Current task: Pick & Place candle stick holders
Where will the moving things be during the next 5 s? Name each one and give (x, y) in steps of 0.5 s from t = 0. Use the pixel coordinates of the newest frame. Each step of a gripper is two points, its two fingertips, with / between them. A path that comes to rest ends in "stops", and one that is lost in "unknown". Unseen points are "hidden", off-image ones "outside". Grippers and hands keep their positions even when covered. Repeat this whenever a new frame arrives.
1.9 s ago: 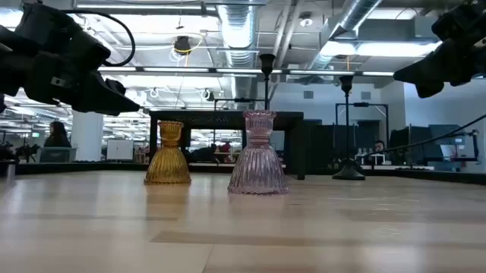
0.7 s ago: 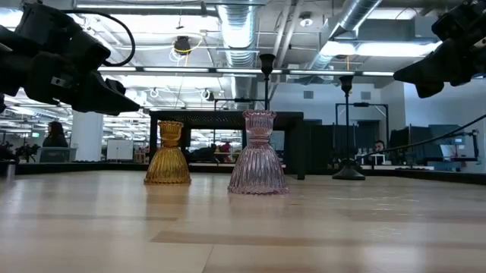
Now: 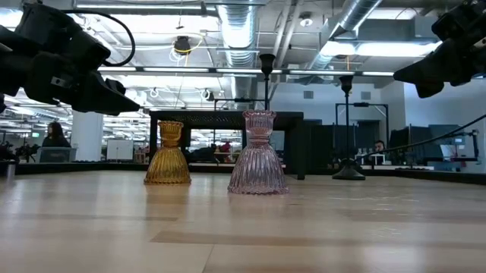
robot's left gripper: (138, 112)/(138, 112) (138, 112)/(138, 112) (141, 105)/(141, 105) (142, 103)/(142, 103) (149, 82)/(148, 82) (162, 76)/(162, 75) (201, 80)/(201, 80) (234, 86)/(234, 85) (251, 92)/(254, 89) (266, 95)/(272, 91) (269, 89)/(274, 85)

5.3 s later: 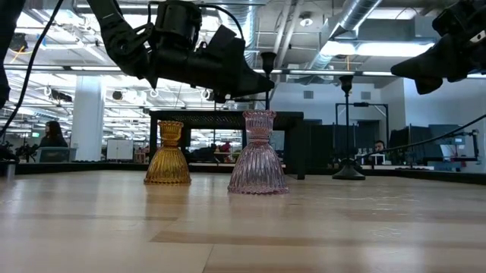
black metal candlestick holder: (267, 117) (267, 114) (238, 63) (226, 51) (222, 55) (227, 69) (220, 67) (201, 77) (198, 81) (198, 78) (197, 76)
robot's left gripper: (270, 87)/(272, 85) (271, 86)/(272, 86) (240, 32)/(241, 31) outside (221, 39)/(222, 39) (228, 54)/(228, 54) (220, 46)/(220, 45) (203, 60)/(203, 60) (201, 64)/(202, 64) (199, 60)/(203, 59) (197, 44)/(203, 40)

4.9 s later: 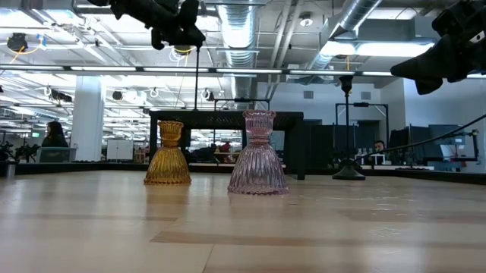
robot's left gripper: (197, 44)/(203, 40) (196, 44)/(205, 40) (193, 40)/(203, 35) (181, 7)/outside outside (167, 8)/(167, 8) (146, 52)/(146, 52) (133, 70)/(133, 70) (139, 62)/(138, 61) stops
robot's right gripper: (391, 73)/(391, 73) (391, 73)/(391, 73) (391, 73)/(391, 73) (391, 72)/(391, 72) (391, 73)/(391, 73) (391, 73)/(391, 73) (391, 74)/(391, 74) (391, 75)/(391, 75) (387, 78)/(387, 78) (381, 94)/(381, 94) (367, 92)/(367, 93)

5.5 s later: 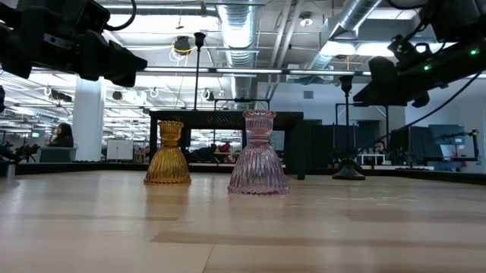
black metal candlestick holder: (348, 127) (348, 127) (348, 127) (345, 118) (335, 95) (307, 55) (280, 67) (270, 76) stops
robot's right gripper: (353, 100)/(363, 103) (342, 107)/(357, 111) (338, 108)/(352, 112) (343, 109)/(345, 110) (331, 76)/(331, 76) (304, 35)/(304, 35) (272, 46)/(272, 47) (265, 62)/(265, 62) (265, 62)/(265, 62) (265, 56)/(271, 60) (304, 32)/(308, 39)

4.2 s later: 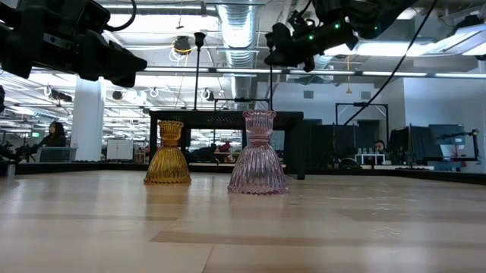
robot's left gripper: (144, 64)/(144, 64) (144, 64)/(144, 64) (144, 64)/(144, 64) (143, 69)/(142, 69) (141, 84)/(141, 83) (138, 110)/(138, 110) (144, 135)/(141, 134) (156, 147)/(150, 144) (168, 146)/(162, 141) (183, 153)/(180, 148) (182, 153)/(179, 149)
robot's right gripper: (264, 62)/(266, 63) (276, 46)/(283, 52) (326, 28)/(326, 35) (346, 54)/(346, 54) (345, 85)/(345, 85) (333, 96)/(333, 96) stops

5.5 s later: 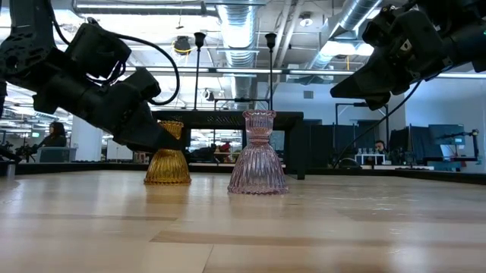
amber glass candlestick holder: (168, 152) (168, 152) (169, 151) (169, 150) (168, 142) (167, 138) (186, 120) (200, 107) (213, 97) (223, 89) (226, 93)
robot's left gripper: (182, 154)/(179, 149) (182, 153)/(180, 150) (182, 152)/(181, 149) (182, 151)/(181, 147) (186, 131)/(184, 125) (186, 126)/(184, 120) (201, 111)/(200, 103) (239, 66)/(242, 58) (227, 59)/(233, 56) (227, 79)/(233, 76) (228, 84)/(235, 80)

